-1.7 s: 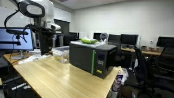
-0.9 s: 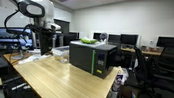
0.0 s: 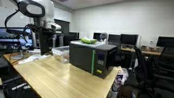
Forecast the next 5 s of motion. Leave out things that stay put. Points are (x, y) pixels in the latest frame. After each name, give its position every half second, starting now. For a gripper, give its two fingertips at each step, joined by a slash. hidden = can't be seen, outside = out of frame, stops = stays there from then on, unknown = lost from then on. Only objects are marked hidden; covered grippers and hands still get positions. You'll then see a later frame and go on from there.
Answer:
gripper: (50, 51)/(47, 48) (50, 51)/(47, 48) (50, 51)/(47, 48) (51, 52)/(48, 48) (58, 53)/(56, 49) (66, 54)/(64, 50) (73, 56)/(70, 52) (79, 53)/(76, 49) (79, 53)/(76, 49) (82, 56)/(78, 52) (90, 59)/(85, 56)

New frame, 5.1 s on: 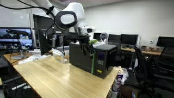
gripper: (91, 59)/(85, 56) (96, 54)/(88, 53) (96, 54)/(88, 53) (97, 54)/(88, 53) (97, 54)/(89, 53) (96, 55)/(90, 54) (95, 55)/(93, 55) (95, 55)/(93, 55) (95, 55)/(93, 55) (95, 55)/(93, 55) (90, 57)/(89, 56)

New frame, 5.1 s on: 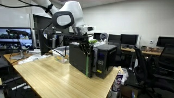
black microwave door with green handle: (80, 59) (79, 59) (76, 60) (73, 61) stops
gripper: (89, 57)/(87, 57) (85, 57)/(83, 57) (76, 57)/(75, 57) (69, 57)/(68, 57) (71, 43)/(67, 43) (77, 34)/(70, 34) (81, 37)/(75, 37) (84, 39)/(78, 38) (86, 41)/(80, 39) (86, 42)/(79, 41) (86, 46)/(79, 44)

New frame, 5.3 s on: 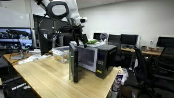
black microwave door with green handle: (74, 61) (73, 61) (70, 62) (66, 62) (62, 62) (59, 61) (57, 61) (55, 60) (54, 59) (53, 58) (52, 57)
gripper: (85, 47)/(79, 46) (84, 50)/(77, 48) (83, 50)/(75, 50) (80, 50)/(72, 50) (77, 49)/(69, 50) (74, 48)/(66, 49) (71, 45)/(63, 47) (69, 45)/(61, 47) (67, 45)/(59, 47) (65, 45)/(57, 47) (64, 44)/(56, 46)

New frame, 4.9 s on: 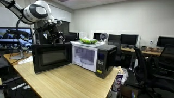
gripper: (64, 44)/(56, 46) (64, 44)/(56, 46) (65, 43)/(57, 46) (71, 43)/(63, 45) (77, 35)/(71, 35) (83, 34)/(77, 33) (82, 36)/(76, 33) (82, 39)/(78, 34) (84, 40)/(80, 35) (86, 41)/(82, 35) (88, 43)/(84, 37)

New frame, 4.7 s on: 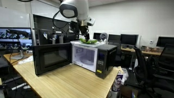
gripper: (87, 41)/(83, 36) (88, 43)/(84, 37) (87, 42)/(84, 36) (89, 43)/(85, 37) (89, 44)/(85, 38) (90, 42)/(86, 36) (90, 42)/(87, 38) (89, 41)/(88, 41) (90, 44)/(88, 40) (92, 44)/(88, 38) (92, 40)/(88, 33)

